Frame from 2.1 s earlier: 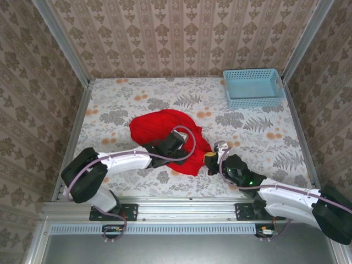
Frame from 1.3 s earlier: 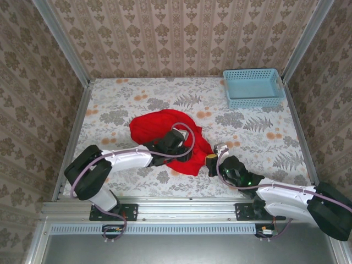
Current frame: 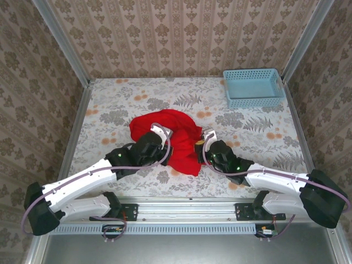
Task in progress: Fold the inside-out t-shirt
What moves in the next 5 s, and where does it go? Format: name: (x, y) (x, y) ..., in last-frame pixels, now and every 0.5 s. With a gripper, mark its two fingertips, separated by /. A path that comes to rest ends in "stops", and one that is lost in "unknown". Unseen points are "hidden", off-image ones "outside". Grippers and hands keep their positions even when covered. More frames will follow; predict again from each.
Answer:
robot's left gripper: (171, 148)/(171, 148) (164, 151)/(168, 153) (162, 156)/(170, 160) (156, 161)/(165, 164) (158, 156)/(165, 157) (157, 153)/(164, 154) (163, 158)/(169, 160) (163, 154)/(168, 155) (167, 157)/(168, 158) (166, 162)/(166, 162) (167, 162)/(167, 163)
robot's right gripper: (196, 143)/(197, 143) (192, 151)/(201, 146) (194, 152)/(203, 147) (182, 161)/(191, 152) (178, 169)/(186, 161) (178, 151)/(179, 150) (174, 151)/(174, 151) (173, 150)/(174, 150) (176, 147)/(179, 146) (169, 143)/(178, 139) (185, 127)/(185, 126)

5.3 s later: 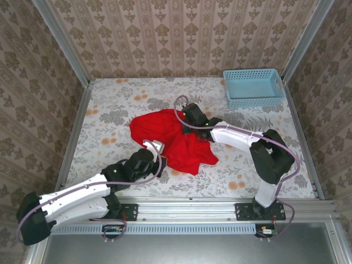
red t-shirt: (173, 140) (173, 141) (172, 141) (175, 135) (183, 133) (179, 148) stops
robot's left gripper: (165, 158)/(166, 159) (149, 153)/(149, 153) (128, 145)/(128, 145) (131, 131)/(131, 131) (128, 112)/(129, 112) (112, 137)/(121, 132) (155, 141)/(168, 143) (179, 130)/(185, 132) (157, 132)/(157, 132) (137, 150)/(137, 150) (139, 147)/(140, 147)
robot's right gripper: (188, 121)/(189, 121) (187, 126)/(197, 123) (204, 151)/(216, 150) (209, 144)/(209, 144) (229, 106)/(230, 106) (172, 135)/(180, 130) (200, 139)/(210, 137) (199, 151)/(210, 151) (215, 145)/(215, 145) (210, 154)/(218, 152) (186, 152)/(196, 146)

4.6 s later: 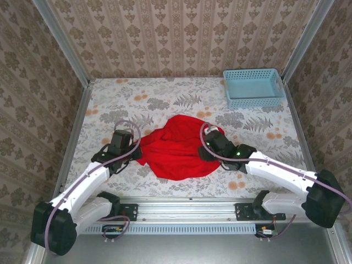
robot's left gripper: (138, 149)/(138, 149) (139, 146)/(139, 146) (137, 147)/(137, 147) (136, 149)/(136, 149) (137, 147)/(148, 147) (170, 145)/(183, 150) (179, 143)/(180, 144) (174, 142)/(175, 142) (168, 141)/(168, 141) (163, 138)/(164, 138) (162, 140)/(162, 140)
robot's right gripper: (201, 150)/(211, 146) (185, 151)/(193, 146) (191, 139)/(191, 139) (193, 141)/(193, 141) (187, 120)/(187, 120) (189, 118)/(189, 118) (196, 119)/(196, 119) (194, 122)/(196, 122) (184, 141)/(191, 137) (194, 143)/(200, 140) (193, 145)/(199, 142)

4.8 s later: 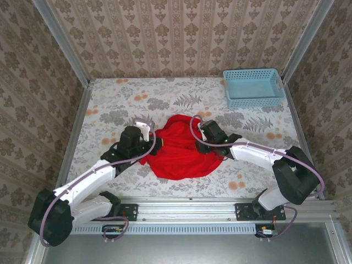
robot's left gripper: (162, 140)/(162, 140) (162, 141)/(163, 141) (162, 141)/(163, 141) (162, 141)/(162, 141) (158, 142)/(158, 142) (161, 143)/(170, 145) (172, 150)/(180, 152) (184, 152)/(185, 152) (179, 150)/(179, 150) (181, 151)/(181, 151) (181, 152)/(182, 152)
robot's right gripper: (199, 144)/(205, 142) (184, 147)/(187, 145) (184, 143)/(186, 142) (187, 148)/(191, 146) (185, 144)/(185, 144) (183, 151)/(183, 151) (197, 154)/(197, 154) (200, 153)/(200, 153) (204, 155)/(207, 154) (192, 155)/(200, 149) (192, 148)/(194, 147)

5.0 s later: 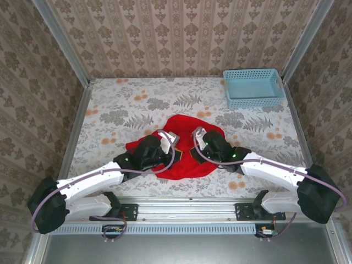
robot's left gripper: (181, 152)/(182, 152) (180, 157)/(180, 157) (181, 158)/(181, 158) (180, 156)/(180, 156) (180, 157)/(180, 157) (180, 158)/(180, 158) (178, 159)/(178, 159) (168, 151)/(171, 153) (171, 163)/(174, 165) (169, 162)/(176, 166) (165, 152)/(176, 157)
robot's right gripper: (192, 150)/(194, 148) (192, 146)/(193, 146) (192, 146)/(194, 145) (186, 158)/(188, 156) (182, 158)/(183, 157) (180, 158)/(183, 154) (178, 157)/(178, 157) (186, 153)/(187, 153) (187, 155)/(194, 152) (185, 158)/(192, 157) (188, 167)/(192, 166)

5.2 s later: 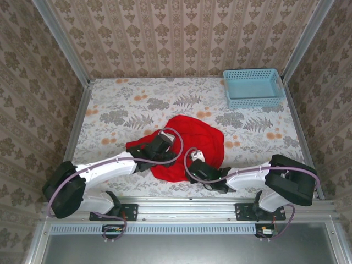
robot's left gripper: (165, 153)/(173, 156) (168, 151)/(170, 152) (174, 148)/(174, 148) (173, 142)/(173, 143) (169, 143)/(169, 143) (165, 149)/(174, 151) (174, 157)/(181, 159) (174, 157)/(182, 159) (174, 160)/(178, 162) (167, 162)/(167, 162) (167, 163)/(167, 163)
robot's right gripper: (187, 170)/(190, 169) (190, 169)/(193, 168) (181, 160)/(183, 159) (174, 169)/(174, 169) (176, 177)/(177, 176) (180, 160)/(184, 158) (187, 158)/(193, 156) (188, 158)/(194, 155) (193, 156)/(201, 154) (179, 161)/(184, 159) (169, 166)/(173, 164)

